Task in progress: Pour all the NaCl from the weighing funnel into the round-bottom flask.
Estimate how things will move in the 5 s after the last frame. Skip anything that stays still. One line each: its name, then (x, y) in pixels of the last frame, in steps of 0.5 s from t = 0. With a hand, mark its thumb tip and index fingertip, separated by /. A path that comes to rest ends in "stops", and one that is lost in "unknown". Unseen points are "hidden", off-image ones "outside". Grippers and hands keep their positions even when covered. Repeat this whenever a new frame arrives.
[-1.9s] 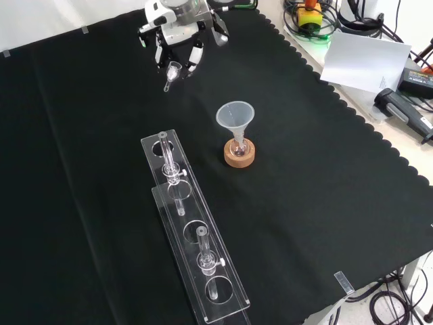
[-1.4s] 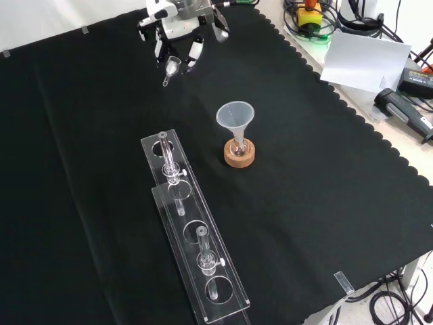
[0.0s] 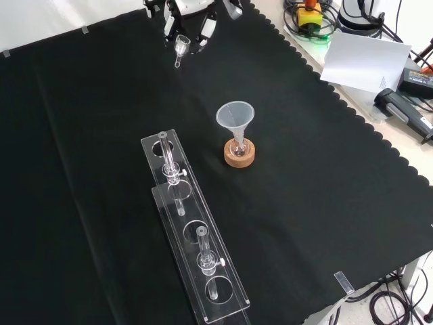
glass weighing funnel: (181, 49) (191, 52) (200, 56) (205, 60) (211, 64) (215, 67) (219, 69) (222, 71) stops
five-fingered robot hand: (194, 52)/(175, 45) (203, 55)/(183, 50) (210, 58)/(191, 54) (215, 60)/(196, 59) (220, 63)/(201, 63) (224, 65)/(205, 67) (227, 66)/(209, 69) (229, 69)/(211, 72) stops

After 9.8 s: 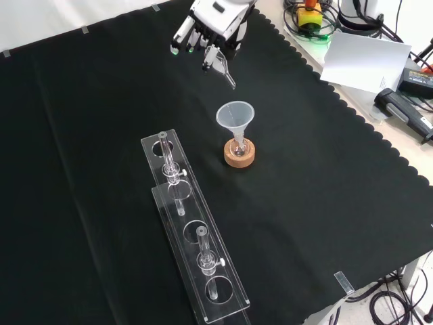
glass weighing funnel: (221, 67) (224, 68) (217, 77) (219, 80) (219, 81) (219, 81) (219, 82) (220, 83) (221, 83) (220, 82) (217, 83)
five-fingered robot hand: (227, 59)/(208, 68) (230, 60)/(211, 69) (223, 66)/(204, 79) (225, 69)/(206, 83) (225, 70)/(206, 85) (224, 71)/(205, 86) (223, 71)/(205, 87) (223, 72)/(206, 89) (224, 72)/(209, 89) (222, 71)/(209, 88) (219, 72)/(206, 90)

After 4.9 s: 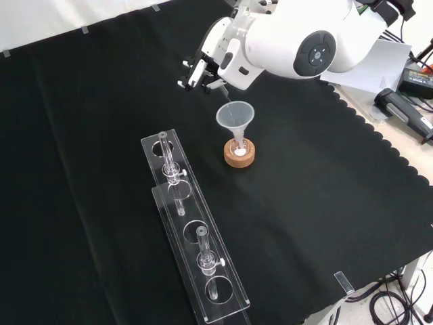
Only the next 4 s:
glass weighing funnel: (218, 83) (214, 83) (214, 82) (213, 81) (211, 80) (209, 78) stops
five-fingered robot hand: (220, 72)/(207, 90) (216, 72)/(204, 90) (216, 71)/(204, 89) (215, 70)/(202, 87) (213, 68)/(200, 85) (211, 67)/(198, 83) stops

